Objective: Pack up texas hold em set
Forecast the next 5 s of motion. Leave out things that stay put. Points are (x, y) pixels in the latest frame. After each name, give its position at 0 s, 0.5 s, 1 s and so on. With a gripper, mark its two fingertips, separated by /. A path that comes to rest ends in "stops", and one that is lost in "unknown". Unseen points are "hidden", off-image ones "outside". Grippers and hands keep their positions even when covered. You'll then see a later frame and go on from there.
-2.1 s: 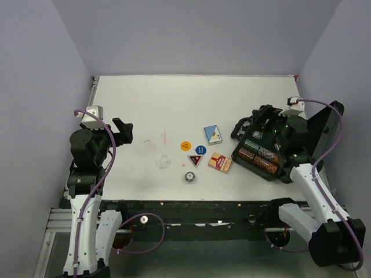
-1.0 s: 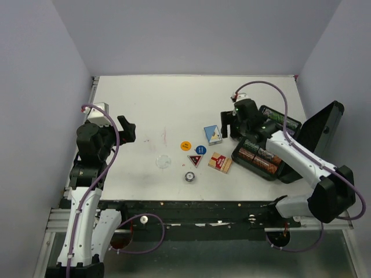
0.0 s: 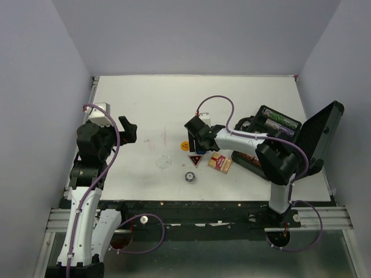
blue small blind button: (201, 150) (201, 150) (201, 150) (202, 151) (204, 151) (211, 146) (239, 134) (257, 132) stops
robot's right gripper: (194, 148)/(209, 147) (195, 149)/(206, 148) (196, 150)/(206, 149) (197, 150)/(206, 149) (199, 150)/(209, 148) (204, 143)/(214, 142) (231, 125)/(240, 126) (256, 128)/(265, 131) (255, 131)/(264, 134) (254, 132)/(263, 134) (252, 131)/(266, 134)

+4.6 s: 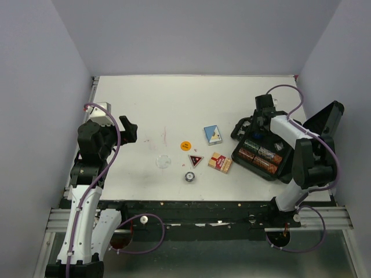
robot's right gripper: (254, 132)/(263, 134) (252, 131)/(266, 134) (256, 126)/(267, 129) (257, 129)/(262, 131) (256, 131)/(261, 132) (254, 127)/(264, 129) (214, 130)/(226, 129) (183, 145)/(195, 139) (179, 150)/(191, 144) stops

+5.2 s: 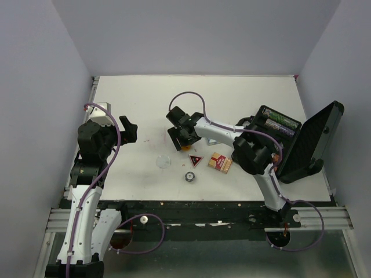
orange big blind button: (185, 146) (185, 146) (185, 147) (213, 142) (241, 136) (268, 134) (280, 144) stops
robot's left gripper: (116, 126)/(136, 125) (116, 126)/(136, 125) (116, 126)/(136, 125) (116, 126)/(136, 125) (117, 126)/(137, 125) (130, 129)/(149, 130) (136, 130)/(156, 134) stops
robot's right gripper: (180, 149)/(191, 143) (179, 149)/(190, 144) (181, 148)/(189, 144) (192, 143)/(201, 140) (227, 128)/(237, 128) (265, 131)/(274, 134) (277, 141)/(286, 146) (278, 143)/(286, 147) (277, 143)/(286, 147) (275, 142)/(286, 148) (276, 139)/(288, 146)

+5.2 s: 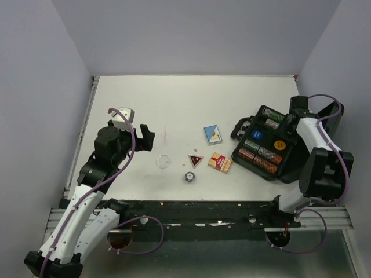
robot's left gripper: (134, 130)/(154, 133) (134, 130)/(154, 133) (134, 130)/(154, 133) (134, 130)/(154, 133) (134, 130)/(154, 133) (134, 130)/(154, 133) (134, 130)/(154, 133) (134, 130)/(154, 133) (132, 130)/(152, 132) (134, 131)/(154, 133) (142, 120)/(161, 123)
robot's right gripper: (278, 138)/(287, 143) (279, 143)/(287, 148) (278, 144)/(284, 148) (278, 145)/(283, 148) (277, 143)/(285, 148) (278, 139)/(288, 145) (278, 142)/(284, 145) (278, 143)/(283, 146) (278, 139)/(289, 145) (279, 127)/(291, 133) (238, 132)/(252, 134)

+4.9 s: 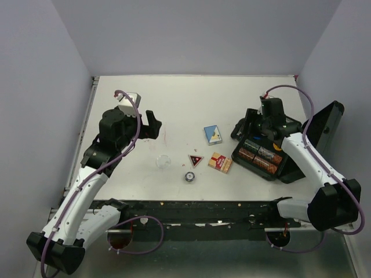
robot's left gripper: (141, 119)/(161, 122) (150, 127)/(168, 132) (178, 162)/(192, 173) (183, 171)/(195, 183) (186, 172)/(197, 182) (186, 176)/(193, 183) (189, 176)/(195, 181) (190, 172)/(196, 178) (194, 172)/(199, 179) (195, 174)/(200, 182) (195, 175)/(199, 182)
robot's right gripper: (242, 129)/(255, 132) (226, 138)/(240, 138) (230, 134)/(245, 136) (233, 133)/(248, 135) (233, 134)/(248, 137) (233, 134)/(249, 137) (233, 135)/(249, 138) (227, 142)/(242, 145) (211, 164)/(218, 168) (199, 171)/(204, 175) (196, 177)/(198, 178)

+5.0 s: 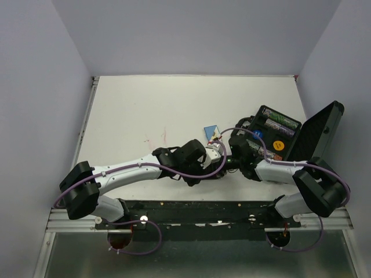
robot's left gripper: (195, 175)/(199, 182) (192, 171)/(200, 182) (178, 145)/(193, 159) (162, 134)/(180, 143) stops
robot's right gripper: (195, 176)/(198, 178) (196, 176)/(196, 176) (239, 121)/(239, 121) (263, 120)/(263, 120) (266, 121)/(266, 121) (265, 121)/(265, 121) (265, 121)/(265, 121) (263, 120)/(266, 121) (261, 116)/(268, 119) (262, 116)/(276, 121) (256, 115)/(272, 119)

